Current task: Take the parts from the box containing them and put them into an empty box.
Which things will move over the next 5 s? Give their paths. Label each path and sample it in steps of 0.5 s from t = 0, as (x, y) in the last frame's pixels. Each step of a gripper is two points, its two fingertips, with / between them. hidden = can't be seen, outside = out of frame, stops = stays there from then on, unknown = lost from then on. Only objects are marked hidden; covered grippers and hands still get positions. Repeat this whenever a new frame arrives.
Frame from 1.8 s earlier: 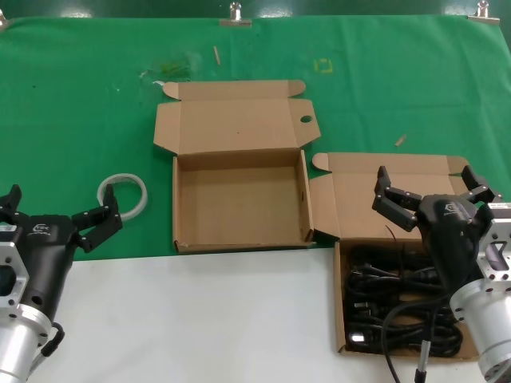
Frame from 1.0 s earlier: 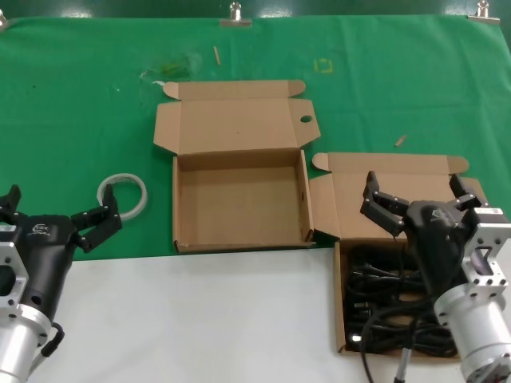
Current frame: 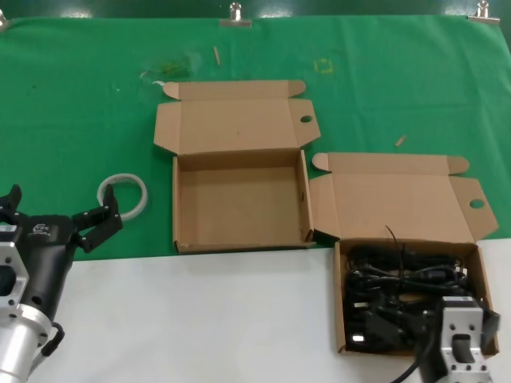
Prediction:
bundled black power cord: (407, 280) (407, 280) (407, 280) (406, 280) (406, 280) (404, 277) (406, 273) (409, 270) (419, 255) (387, 218) (301, 191)
robot's right gripper: (381, 294)/(465, 295) (410, 300)/(494, 286) (404, 276)/(477, 247) (394, 282)/(460, 245) (389, 292)/(456, 256) (387, 281)/(451, 247) (393, 278)/(445, 252) (400, 271)/(432, 255) (419, 258)/(434, 251) (402, 230)/(414, 224) (286, 193)/(296, 186)

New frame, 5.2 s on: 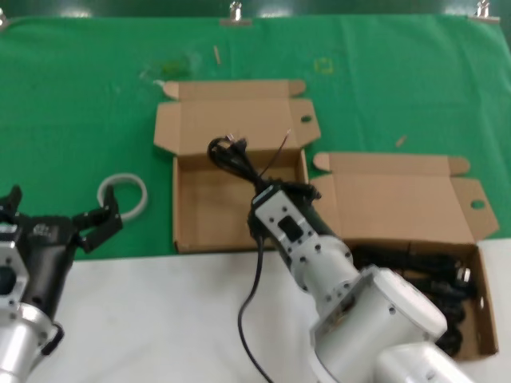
bundled black power cord: (261, 184) (254, 202) stops
robot's right gripper: (262, 190)/(271, 183) (250, 187)/(264, 177) (280, 198)/(308, 183) (291, 196)/(348, 173) (311, 181)/(383, 163) (332, 169)/(412, 159) (353, 164)/(434, 160) (371, 166)/(452, 167) (377, 169)/(457, 171) stops

